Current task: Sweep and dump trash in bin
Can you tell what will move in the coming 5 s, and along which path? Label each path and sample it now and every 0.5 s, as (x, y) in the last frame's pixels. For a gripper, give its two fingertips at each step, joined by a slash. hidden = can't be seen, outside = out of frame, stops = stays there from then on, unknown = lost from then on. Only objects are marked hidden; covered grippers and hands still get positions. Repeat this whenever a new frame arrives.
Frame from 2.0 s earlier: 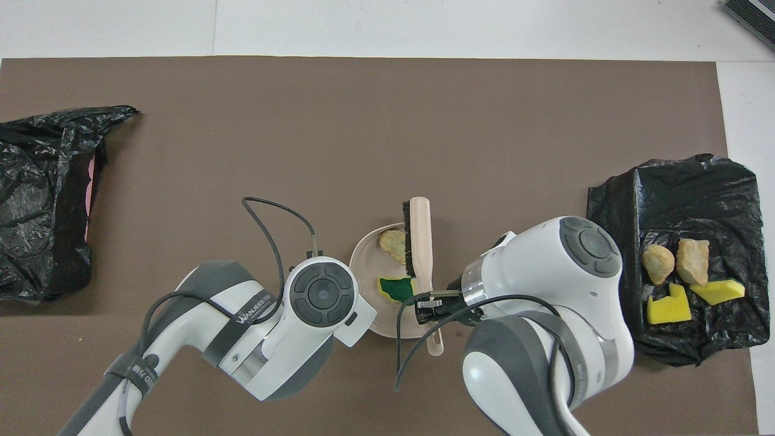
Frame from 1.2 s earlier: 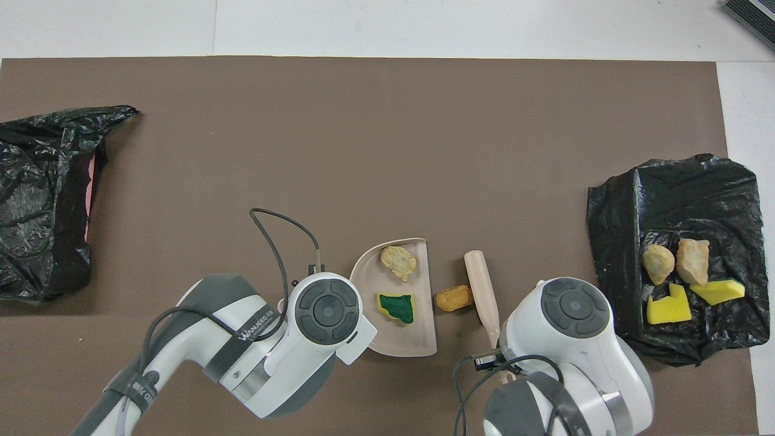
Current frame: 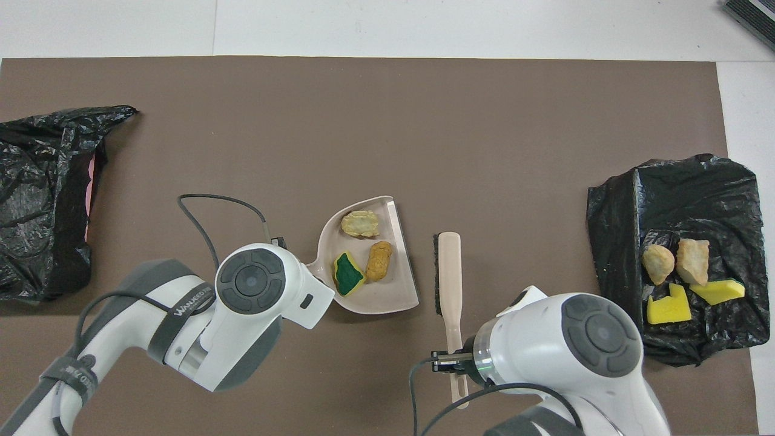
beige dustpan: (357, 259) (329, 225) (237, 174) (125, 163) (22, 184) (1, 190) hidden hidden hidden hidden (7, 170)
beige hand brush: (452, 311) (451, 329) (410, 365) (405, 368) (410, 366) stops
pale yellow food piece: (360, 224) (334, 189) (251, 136) (142, 122) (41, 141) (6, 150) hidden (21, 149) (19, 145) (19, 145) hidden
orange-brown nugget: (378, 260) (352, 226) (265, 177) (154, 168) (47, 191) (11, 197) (1, 193) (41, 207) (42, 205) (42, 205) hidden
green and yellow sponge piece: (346, 274) (322, 240) (235, 191) (122, 181) (17, 201) hidden hidden hidden hidden hidden hidden
robot's left gripper: (279, 271)/(275, 255) (230, 219)/(228, 203) (151, 181)/(149, 164) (33, 175)/(33, 157) outside outside outside outside outside outside outside
robot's right gripper: (468, 370)/(452, 371) (439, 411)/(424, 413) (412, 419)/(398, 420) (412, 420)/(398, 420) (419, 418)/(395, 419) (429, 384)/(381, 385) (472, 312)/(422, 307) (530, 250)/(478, 243) (600, 231)/(542, 223) (654, 230)/(592, 221) outside/(715, 241)

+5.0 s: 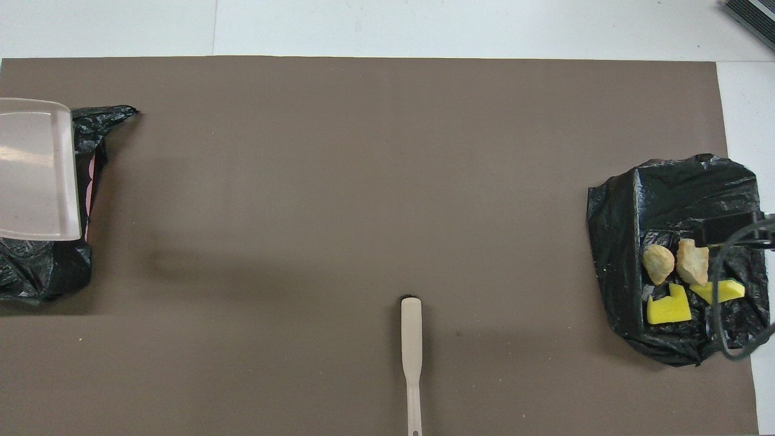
beige dustpan: (6, 170) (71, 170) (168, 163) (235, 163) (355, 178) (376, 187) (392, 192) (395, 183) stops
robot's left gripper: outside (4, 203)/outside (120, 222)/(106, 210) (258, 225)/(243, 219) (346, 247)/(330, 243) (395, 250)/(379, 248) (407, 234)/(388, 234) (389, 204)/(343, 209) (293, 159)/(243, 163) (187, 156)/(134, 152) (91, 166)/(31, 161)
robot's right gripper: outside/(713, 240) outside/(737, 245) outside/(719, 240) outside/(720, 225) outside/(721, 228) outside/(715, 228) outside/(718, 233) stops

